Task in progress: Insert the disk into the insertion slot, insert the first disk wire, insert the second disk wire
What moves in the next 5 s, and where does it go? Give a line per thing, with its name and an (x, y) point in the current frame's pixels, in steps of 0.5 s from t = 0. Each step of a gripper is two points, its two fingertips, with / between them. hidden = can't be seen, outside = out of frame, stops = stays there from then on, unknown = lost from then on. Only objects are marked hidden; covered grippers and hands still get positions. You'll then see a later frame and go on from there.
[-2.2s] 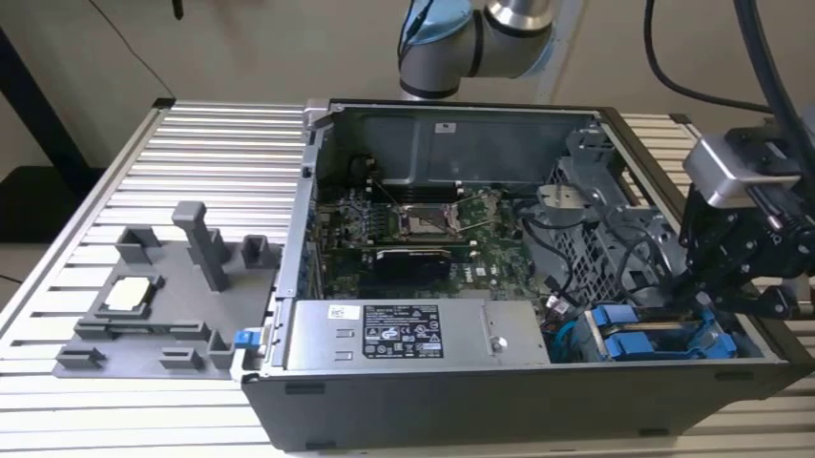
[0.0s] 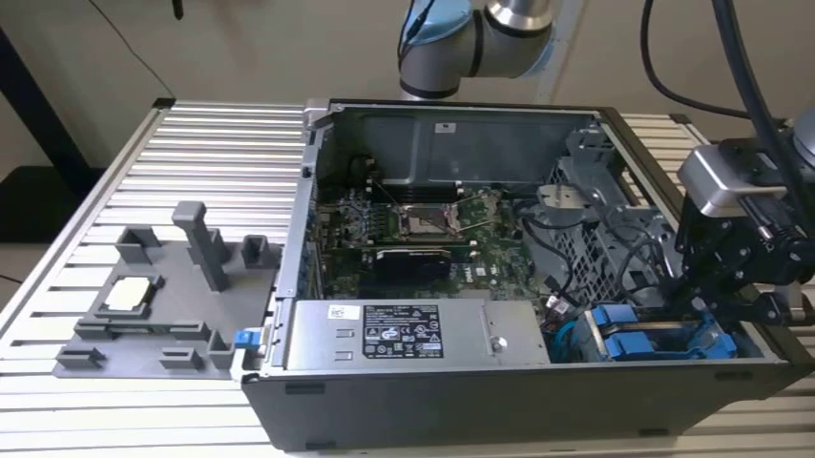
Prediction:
gripper: (678, 294)/(683, 303) (677, 293)/(684, 305) (682, 284)/(691, 300) (694, 270)/(704, 287) (707, 255)/(718, 272) (708, 254)/(719, 271) (702, 249)/(713, 265) (692, 239)/(703, 255) (681, 229)/(691, 244) (669, 218)/(678, 233) (658, 209)/(666, 223)

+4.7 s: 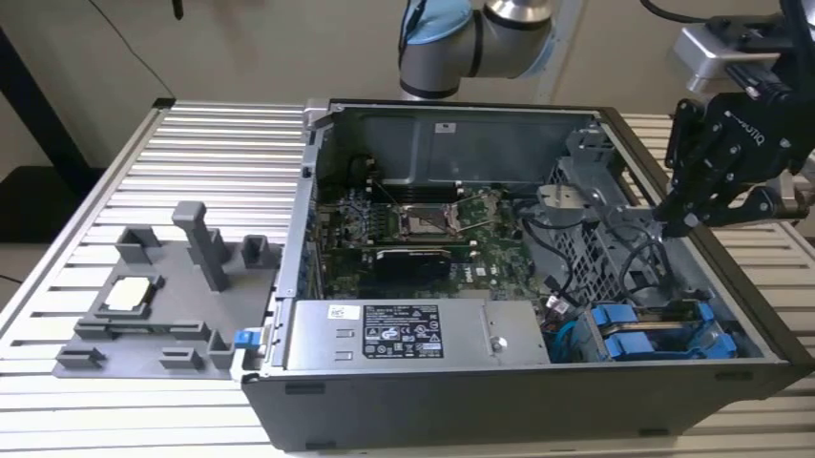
gripper: (665, 215)/(673, 229) (654, 206)/(662, 219) (652, 203)/(660, 217) (649, 203)/(657, 217) (640, 204)/(648, 217) (631, 204)/(639, 217) (627, 204)/(635, 217) (618, 203)/(627, 217) (609, 204)/(618, 218) (598, 206)/(607, 220) (593, 209)/(601, 223)

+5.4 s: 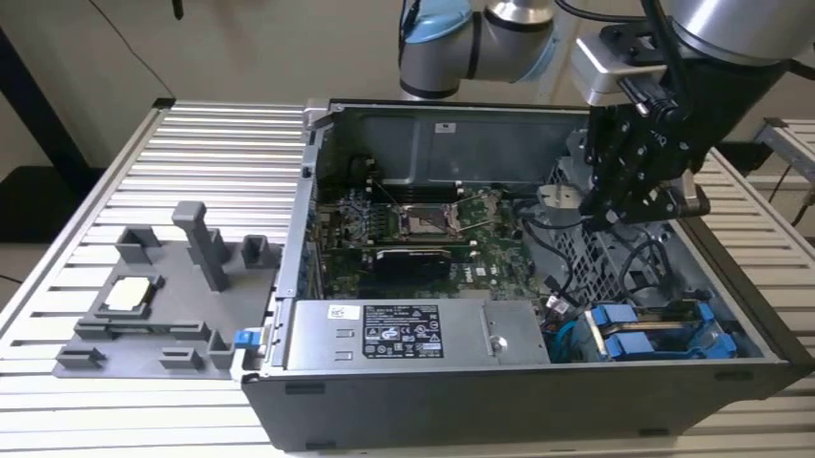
black disk data cable: (546, 242) (546, 242) (546, 242) (546, 242) (546, 242) (546, 242) (547, 242) (550, 243) (558, 246) (569, 250) (580, 255)
gripper: (590, 212)/(599, 226) (587, 213)/(595, 227) (587, 214)/(595, 228) (587, 215)/(594, 227) (588, 218)/(592, 224) (588, 218)/(591, 223) (588, 218)/(591, 224) (592, 221)/(595, 226) (603, 229)/(607, 234) (615, 239)/(619, 244) (628, 250)/(632, 256)

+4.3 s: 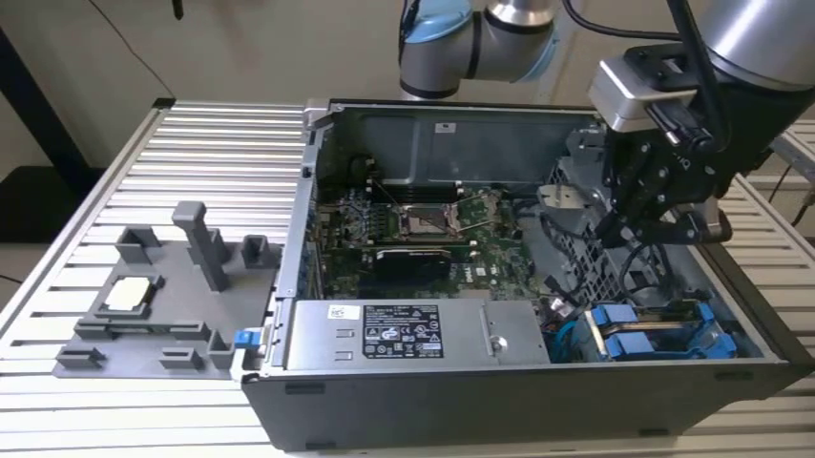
black disk data cable: (564, 248) (575, 253) (585, 257) (594, 261) (602, 265) (603, 265) (604, 265) (605, 266) (608, 267) stops
gripper: (610, 235)/(614, 240) (623, 245)/(626, 250) (637, 258)/(641, 264) (649, 267)/(653, 273) (657, 273)/(661, 279) (658, 275)/(661, 282) (658, 276)/(662, 282) (658, 278)/(661, 284) (661, 281)/(665, 287) stops

